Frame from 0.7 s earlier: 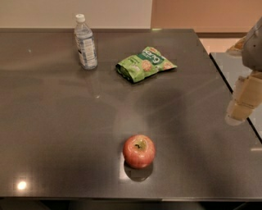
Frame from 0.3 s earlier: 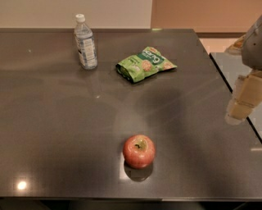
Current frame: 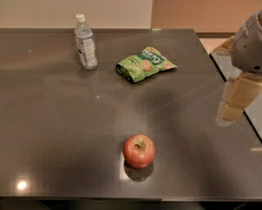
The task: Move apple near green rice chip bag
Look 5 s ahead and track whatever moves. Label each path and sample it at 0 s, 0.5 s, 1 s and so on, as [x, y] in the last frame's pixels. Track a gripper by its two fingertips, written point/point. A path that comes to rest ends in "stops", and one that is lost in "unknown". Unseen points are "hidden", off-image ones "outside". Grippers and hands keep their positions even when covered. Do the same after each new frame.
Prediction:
red apple: [139, 151] [139, 151] [139, 151] [139, 151] [139, 151] [139, 151] [139, 151] [137, 148] [137, 129] [141, 107] [149, 91]
robot gripper: [213, 52]/[222, 124] [186, 70]/[205, 142] [165, 89]/[193, 161] [152, 99]/[182, 169] [141, 106]/[171, 174] [132, 112]/[163, 179] [130, 123]/[152, 175] [128, 130]/[141, 166] [129, 112]/[139, 146] [135, 92]/[141, 122] [145, 78]/[148, 105]

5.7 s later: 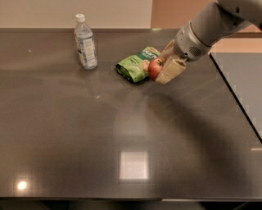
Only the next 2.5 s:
red apple: [159, 69] [165, 70] [170, 69] [172, 71] stops
robot gripper: [158, 60]/[158, 82] [163, 61]/[162, 81] [168, 61]/[167, 80] [171, 63]/[169, 82] [172, 64]/[170, 82] [176, 57]/[171, 88]

